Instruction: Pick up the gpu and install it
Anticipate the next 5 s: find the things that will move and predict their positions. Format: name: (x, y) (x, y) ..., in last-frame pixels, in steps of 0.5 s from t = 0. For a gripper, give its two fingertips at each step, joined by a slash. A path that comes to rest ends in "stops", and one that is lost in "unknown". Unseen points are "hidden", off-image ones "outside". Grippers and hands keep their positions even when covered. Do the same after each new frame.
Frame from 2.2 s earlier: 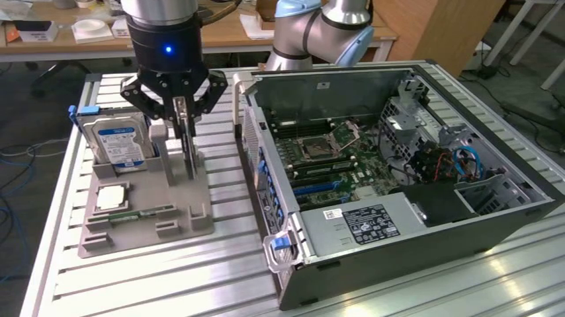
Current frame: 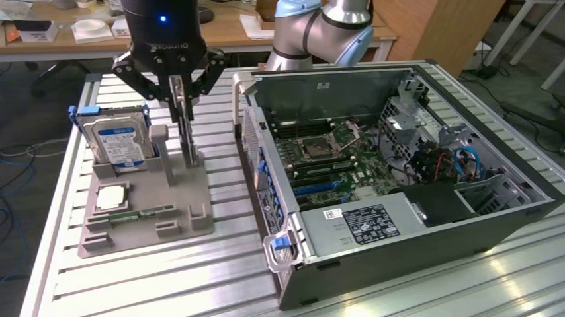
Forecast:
graphics card: (184, 124) (182, 116) (181, 107) (179, 98) (179, 91) (183, 87) (193, 86) (201, 85) (212, 85) (221, 85) (230, 85)
gripper: (189, 121)/(177, 122) (188, 114)/(176, 116) (187, 105)/(174, 107) (186, 99)/(173, 100) (185, 88)/(172, 89) (190, 86)/(177, 87) (199, 85)/(186, 86) (207, 85)/(195, 86) (216, 85)/(204, 86) (225, 85)/(213, 86) (234, 85)/(222, 86)

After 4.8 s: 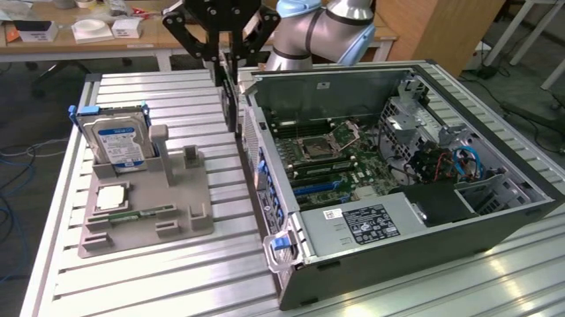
graphics card: (226, 85) (235, 85) (245, 85) (254, 85) (264, 85) (273, 85) (281, 85) (289, 85) (296, 85) (305, 85) (316, 84)
gripper: (231, 85)/(219, 86) (240, 85)/(228, 86) (249, 85)/(238, 86) (258, 85)/(247, 86) (267, 85)/(256, 86) (276, 85)/(265, 86) (284, 85)/(273, 86) (292, 85)/(281, 86) (300, 85)/(289, 85) (311, 84)/(300, 85) (322, 83)/(312, 84)

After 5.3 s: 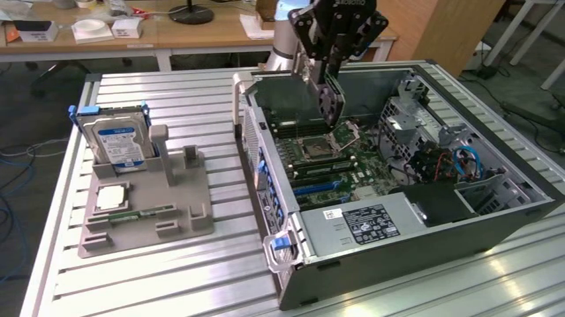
graphics card: (322, 84) (332, 83) (342, 83) (352, 82) (357, 82) stops
gripper: (329, 82)/(319, 83) (340, 82)/(330, 82) (349, 81)/(340, 82) (359, 80)/(349, 81) (367, 79)/(358, 80) stops

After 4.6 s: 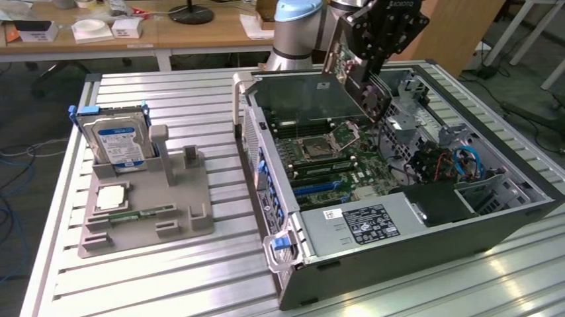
graphics card: (358, 81) (357, 82) (356, 83) (355, 84) (354, 85) (353, 86) (352, 87) (352, 88) stops
gripper: (368, 79)/(359, 81) (367, 80)/(359, 82) (367, 80)/(359, 82) (366, 81)/(359, 84) (366, 83)/(359, 85) (365, 84)/(359, 87) (365, 85)/(359, 89) (365, 86)/(360, 90) stops

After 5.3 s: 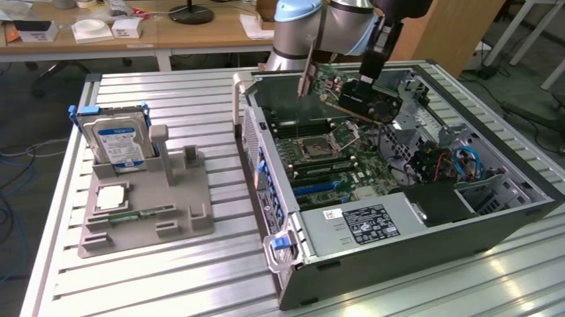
graphics card: (350, 93) (351, 95) (351, 97) (351, 99) (350, 102) (349, 105) (349, 108) (348, 111) (347, 114) (347, 118) (347, 122)
gripper: (363, 90)/(361, 95) (365, 91)/(363, 96) (365, 92)/(364, 98) (365, 94)/(365, 100) (363, 96)/(364, 102) (362, 99)/(363, 105) (360, 102)/(363, 108) (360, 104)/(362, 110) (358, 106)/(362, 113) (357, 108)/(361, 115) (357, 112)/(361, 118)

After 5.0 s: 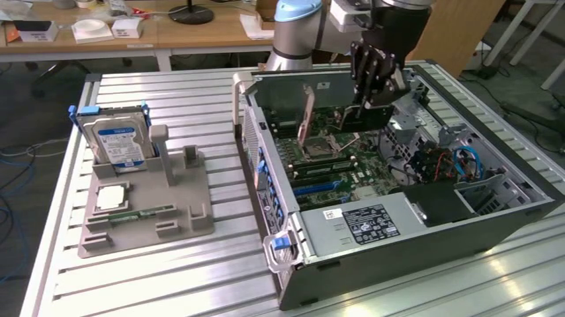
graphics card: (347, 122) (347, 126) (348, 132) (349, 139) (350, 146) (350, 153) stops
gripper: (357, 112)/(361, 118) (358, 116)/(363, 123) (358, 122)/(362, 128) (359, 129)/(363, 136) (361, 138)/(365, 145) (362, 144)/(366, 151) stops

